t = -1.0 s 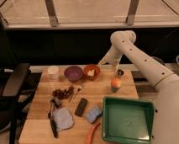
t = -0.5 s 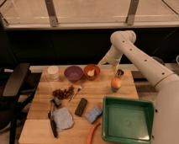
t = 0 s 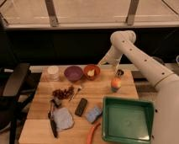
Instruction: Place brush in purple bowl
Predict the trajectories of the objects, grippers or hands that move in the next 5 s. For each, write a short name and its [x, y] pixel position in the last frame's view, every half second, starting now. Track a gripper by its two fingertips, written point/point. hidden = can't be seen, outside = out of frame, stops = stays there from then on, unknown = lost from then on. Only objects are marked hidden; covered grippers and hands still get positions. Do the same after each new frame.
robot's right gripper: [113, 75]/[99, 67] [113, 75]/[99, 67] [113, 75]/[99, 67] [109, 74]/[93, 68] [95, 76]/[78, 72] [81, 83]/[63, 82] [81, 83]/[63, 83] [72, 90]/[53, 91] [60, 100]/[41, 104] [58, 107]/[39, 112] [57, 111]/[39, 115]

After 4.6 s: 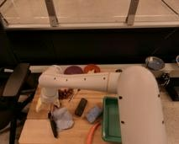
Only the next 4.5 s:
black-handled dish brush: [53, 117] [53, 117] [53, 117] [54, 116] [57, 108] [66, 94] [68, 87] [69, 79] stops
robot's right gripper: [57, 108]/[38, 112] [58, 112]/[39, 116] [56, 116]/[43, 117] [53, 115]/[48, 116] [57, 106]/[52, 107] [68, 90]/[63, 89] [72, 79]/[68, 77] [69, 78]/[65, 76] [69, 78]/[65, 77] [73, 80]/[62, 75]

